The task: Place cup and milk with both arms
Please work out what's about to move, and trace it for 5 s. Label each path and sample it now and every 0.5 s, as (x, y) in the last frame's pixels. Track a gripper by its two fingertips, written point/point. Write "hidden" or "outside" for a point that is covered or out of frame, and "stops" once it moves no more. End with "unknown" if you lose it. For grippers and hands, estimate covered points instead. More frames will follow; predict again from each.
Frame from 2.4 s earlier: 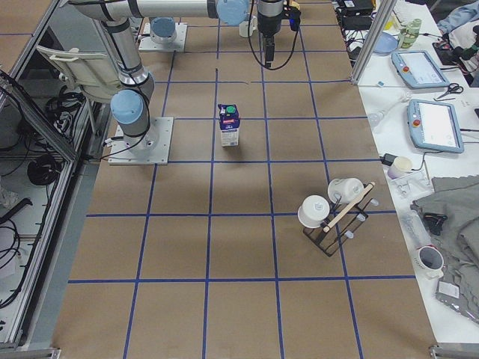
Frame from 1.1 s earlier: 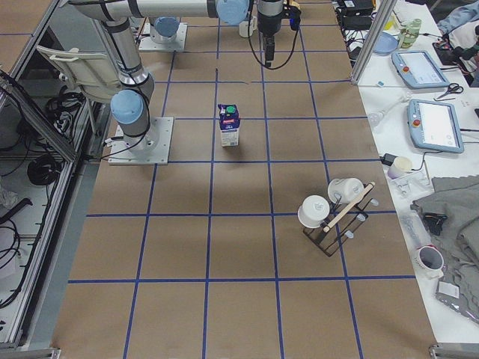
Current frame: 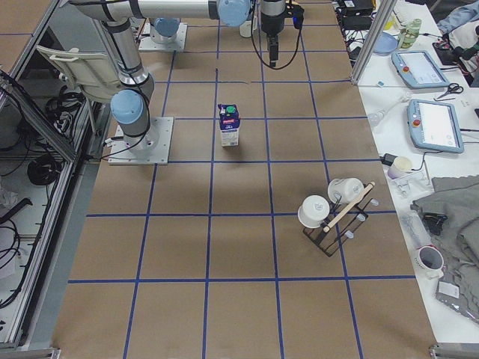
white cup: (247, 28) (256, 30) (266, 33) (275, 36) (275, 49) (274, 62) (274, 70) stops
left gripper: (246, 22)/(251, 22) (255, 24)/(259, 24) (263, 26)/(267, 26) (271, 28)/(276, 28) (271, 41)/(275, 41) (270, 54)/(274, 54) (268, 61)/(275, 61) (266, 60)/(277, 60) outside outside outside
right gripper: (273, 67)/(273, 60) (273, 67)/(273, 60) (273, 68)/(273, 61) (273, 68)/(273, 61) (273, 68)/(273, 61) (273, 68)/(273, 61) (273, 68)/(273, 61) (270, 73)/(270, 66) (259, 88)/(257, 81) (247, 104)/(245, 97) (237, 117)/(235, 109)

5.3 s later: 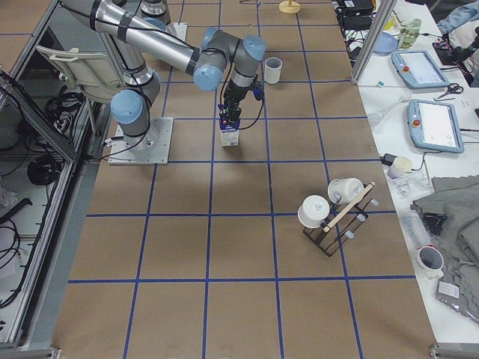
blue and white milk carton: (229, 126) (228, 129) (237, 126) (253, 115) (276, 99) (277, 87) (273, 77) stops
right gripper: (232, 123)/(230, 114) (231, 121)/(228, 116) (239, 117)/(236, 112) (254, 106)/(251, 101) (275, 89)/(273, 84) (275, 77)/(274, 72) (271, 67)/(271, 62) (274, 64)/(274, 59) (278, 63)/(278, 56) (275, 60)/(275, 53) (270, 56)/(270, 49)

